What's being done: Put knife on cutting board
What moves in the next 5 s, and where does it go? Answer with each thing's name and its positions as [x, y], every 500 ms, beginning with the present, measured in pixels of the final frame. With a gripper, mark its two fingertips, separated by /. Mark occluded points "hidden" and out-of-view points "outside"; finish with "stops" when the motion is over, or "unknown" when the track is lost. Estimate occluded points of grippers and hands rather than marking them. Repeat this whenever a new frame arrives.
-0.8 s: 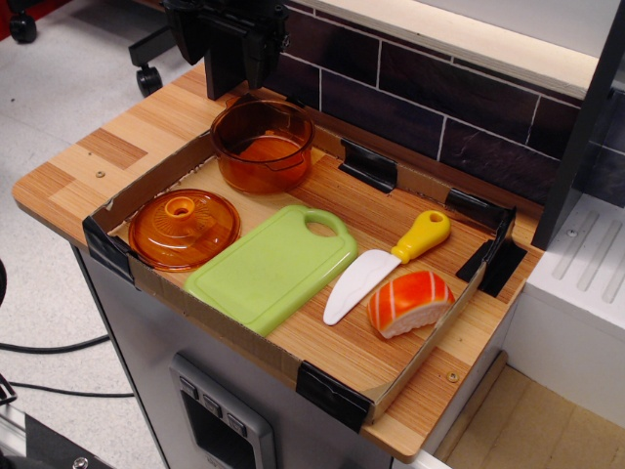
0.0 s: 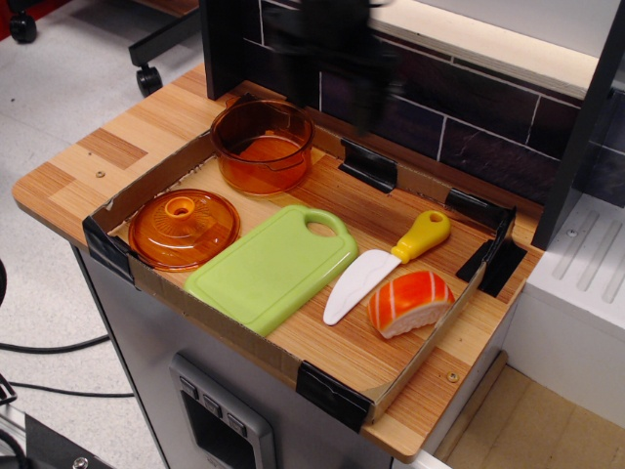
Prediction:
toy knife with yellow handle and white blade: [387, 264] [387, 264] [387, 264] [386, 262] [384, 262] [384, 263] [387, 261] [376, 228] [324, 235] [291, 252] [281, 261]
black robot gripper: [299, 107]/[363, 132] [366, 143]/[432, 168] [375, 178]/[442, 202] [375, 203]/[439, 228] [387, 220]/[449, 247] [398, 230]/[447, 251] [407, 230]/[445, 248] [399, 197]/[439, 216] [356, 203]/[390, 224] [328, 221]/[357, 245] [319, 232]/[347, 256]

